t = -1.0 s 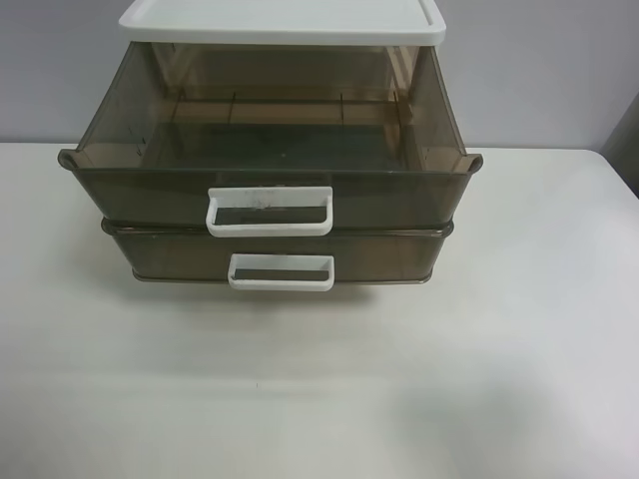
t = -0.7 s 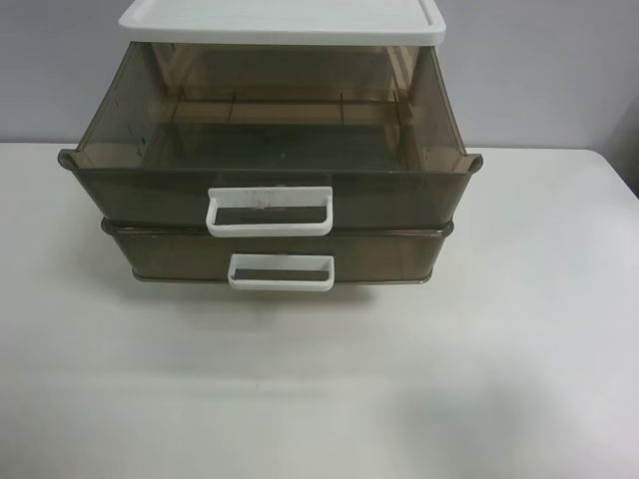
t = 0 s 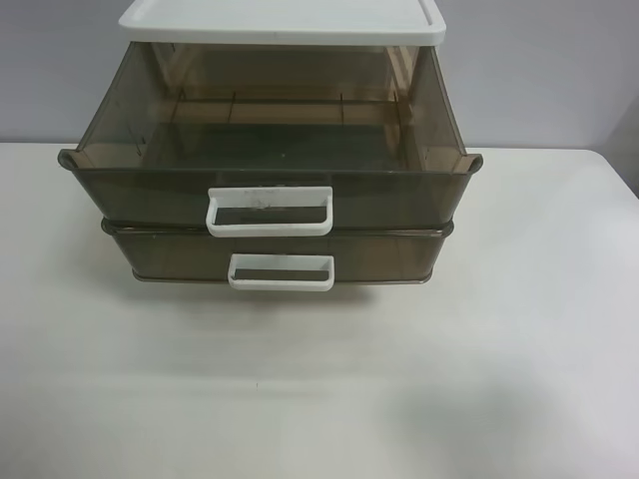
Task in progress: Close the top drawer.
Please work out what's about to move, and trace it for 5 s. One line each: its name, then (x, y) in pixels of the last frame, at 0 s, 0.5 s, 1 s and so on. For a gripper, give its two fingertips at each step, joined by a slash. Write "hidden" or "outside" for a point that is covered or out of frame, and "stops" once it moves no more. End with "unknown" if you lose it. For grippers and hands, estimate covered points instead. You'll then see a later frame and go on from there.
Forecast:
translucent brown drawer with white handle: (273, 139) (273, 139) (273, 139) (273, 139) (274, 132) (276, 117) (279, 101) (281, 91) (284, 80) stops
black robot gripper: outside outside (381, 304)/(435, 182) (262, 416)/(257, 355) (207, 367)/(223, 318) (217, 307)/(230, 267) (228, 247)/(238, 215) (238, 219)/(246, 188) (248, 190)/(254, 162) (282, 158)/(273, 111) (420, 192)/(467, 86)

